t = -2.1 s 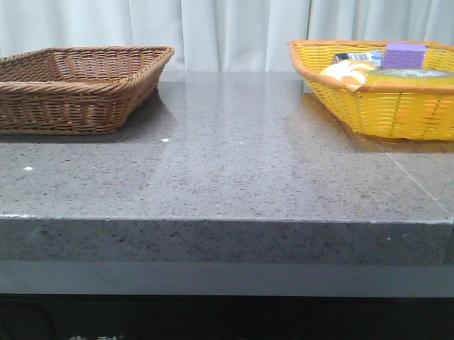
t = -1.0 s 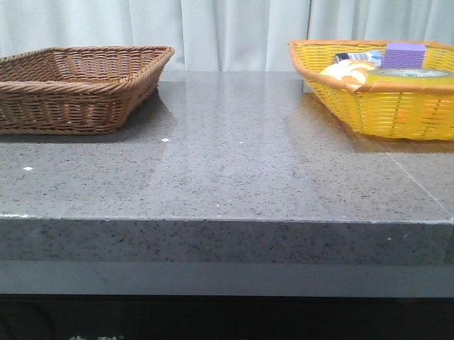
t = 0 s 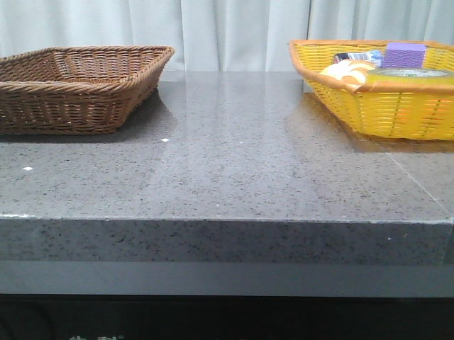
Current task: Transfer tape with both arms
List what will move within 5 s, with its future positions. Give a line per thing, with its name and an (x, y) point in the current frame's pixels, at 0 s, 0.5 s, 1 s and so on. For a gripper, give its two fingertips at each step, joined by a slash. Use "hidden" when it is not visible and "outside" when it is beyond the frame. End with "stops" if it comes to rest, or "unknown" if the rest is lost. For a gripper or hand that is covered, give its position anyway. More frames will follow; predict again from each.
yellow tape roll: (411, 89) (411, 89) (411, 89) (411, 89) (411, 89) (411, 88) (411, 86) (405, 49) (322, 13) (220, 65) (215, 116)
robot's right gripper: outside outside outside outside (449, 31)/outside (430, 75)/outside (435, 79)/(451, 82) (445, 22)/outside outside (236, 51)/(250, 50) (233, 88)/(248, 85)

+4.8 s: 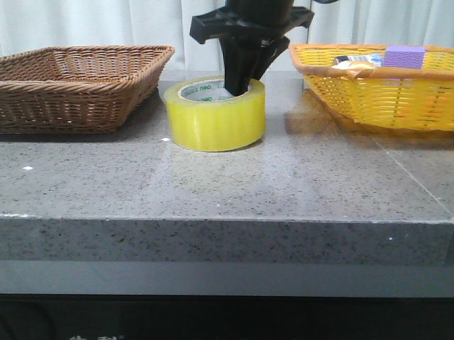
robot's left gripper: outside outside outside outside outside outside outside (178, 3)/(186, 11) (219, 84)/(223, 103) (222, 121)/(226, 142) (220, 133)/(222, 143)
robot's right gripper: (235, 85)/(248, 82) (230, 61)/(253, 57) outside outside outside stops

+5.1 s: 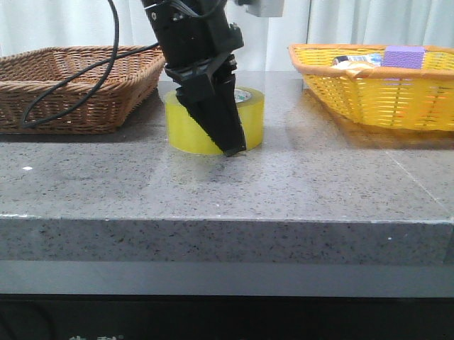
yellow tape roll: (214, 120) (211, 32) (114, 12) (60, 46) (77, 77) stops
robot's left gripper: (221, 132)/(222, 140) (224, 44)/(231, 50) (132, 9)/(145, 13) (76, 54)/(89, 57) (82, 69)/(112, 73) (71, 6)/(103, 8) outside outside stops

